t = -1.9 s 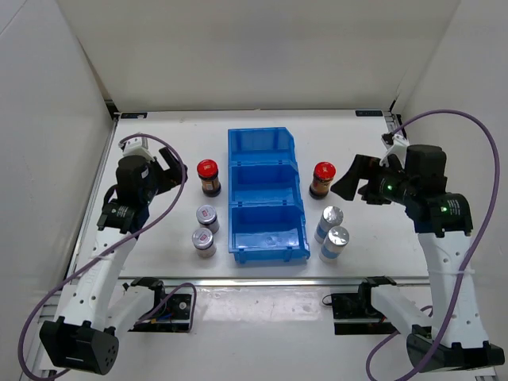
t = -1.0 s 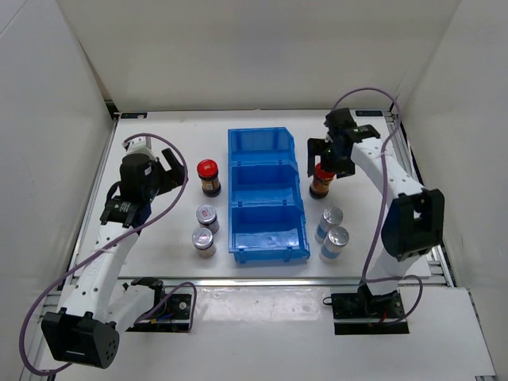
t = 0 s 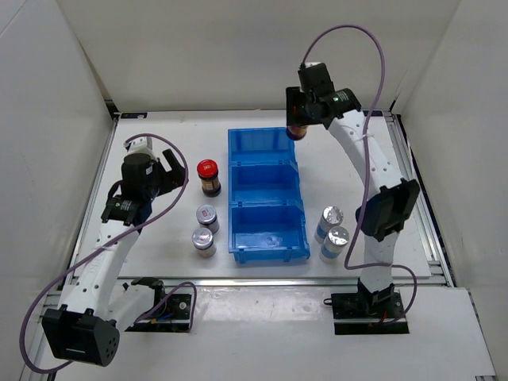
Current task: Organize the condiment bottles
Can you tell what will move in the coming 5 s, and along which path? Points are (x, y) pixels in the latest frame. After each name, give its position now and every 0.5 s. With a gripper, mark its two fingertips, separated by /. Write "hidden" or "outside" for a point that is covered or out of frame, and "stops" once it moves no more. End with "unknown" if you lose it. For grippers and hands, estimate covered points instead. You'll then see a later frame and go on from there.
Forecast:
red-lidded sauce jar: (299, 121) (288, 137) (280, 149) stops
red-lidded sauce jar: (209, 178) (209, 178) (209, 178) (209, 178) (208, 178) (221, 142) (242, 141) (245, 149) stops
silver-capped shaker with blue label: (328, 225) (328, 225) (328, 225) (328, 225) (328, 225) (328, 225) (328, 225) (328, 225) (328, 224) (330, 209) (304, 174)
robot's left gripper: (160, 179)/(185, 171) (161, 181)/(186, 172) (162, 183)/(187, 174) (193, 162)/(218, 158) (198, 176)/(217, 173) (198, 145)/(220, 141) (236, 131)/(257, 131) (235, 153)/(255, 153) (223, 135)/(250, 135) (167, 175)/(196, 173) (170, 181)/(198, 180)
robot's right gripper: (292, 121)/(313, 119) (274, 155)/(292, 152) (274, 144)/(301, 139) (309, 166)/(340, 164) (317, 187)/(348, 184) (319, 195)/(350, 192) (317, 205)/(348, 203) (317, 212)/(348, 211) (313, 215)/(342, 215) (324, 212)/(343, 213) (296, 165)/(316, 164)

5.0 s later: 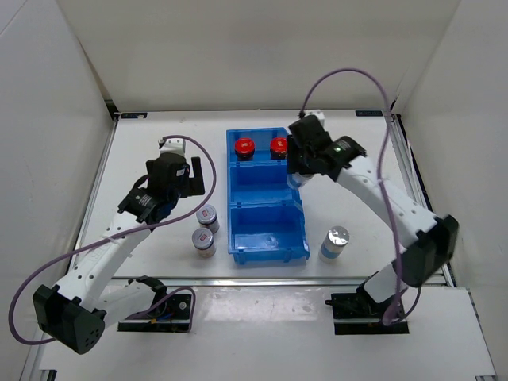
silver-capped shaker with blue label: (302, 171) (285, 185) stops
silver-capped shaker with blue label: (334, 244) (334, 244) (334, 244) (334, 244) (339, 240) (301, 172) (261, 179) (247, 185) stops
small gray-lidded spice jar: (207, 219) (207, 219) (207, 219) (207, 219) (207, 219) (207, 219) (207, 219) (207, 219) (207, 219) (206, 215) (204, 206)
robot's left gripper: (170, 181)/(198, 180) (169, 181)/(198, 180) (169, 181)/(198, 180) (168, 180)/(197, 179) (167, 179)/(196, 178) (167, 179)/(196, 178) (167, 179)/(196, 178) (168, 180)/(197, 179) (182, 194)/(209, 191) (197, 220)/(219, 218) (194, 199)/(215, 198)
robot's right gripper: (293, 166)/(312, 165) (275, 183)/(292, 180) (295, 162)/(326, 162) (324, 234)/(354, 241) (331, 242)/(351, 249) (307, 174)/(329, 176) (239, 184)/(257, 178) (238, 192)/(261, 185) (261, 158)/(293, 153) (308, 193)/(340, 189) (334, 210)/(366, 207)

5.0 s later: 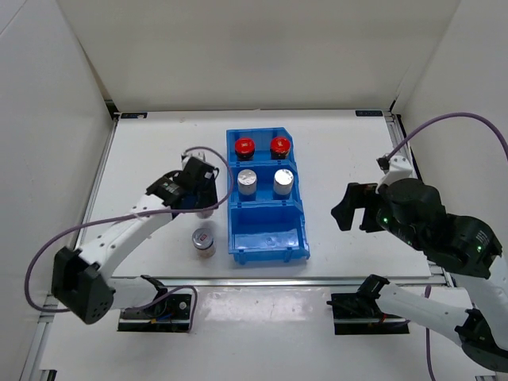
small gray-lidded spice jar: (204, 206) hidden hidden (283, 229) stops
small gray-lidded spice jar: (204, 242) (204, 242) (204, 242) (204, 242) (204, 242) (204, 241) (211, 233) (243, 218) (247, 234) stops
robot's left gripper: (192, 205)/(213, 203) (262, 208)/(284, 217) (275, 223)/(293, 233) (265, 208)/(290, 221) (192, 216)/(220, 216) (195, 235)/(217, 232) (196, 219)/(216, 215) (238, 208)/(259, 211) (241, 224)/(260, 228) (237, 197)/(266, 204) (145, 197)/(177, 196)
robot's right gripper: (333, 209)/(365, 206) (347, 217)/(380, 216) (352, 220)/(385, 220) (354, 218)/(387, 218) (351, 222)/(384, 221) (350, 223)/(383, 223) (350, 223)/(383, 223) (350, 223)/(383, 223) (350, 225)/(382, 225) (348, 227)/(380, 228) (345, 237)/(377, 238)

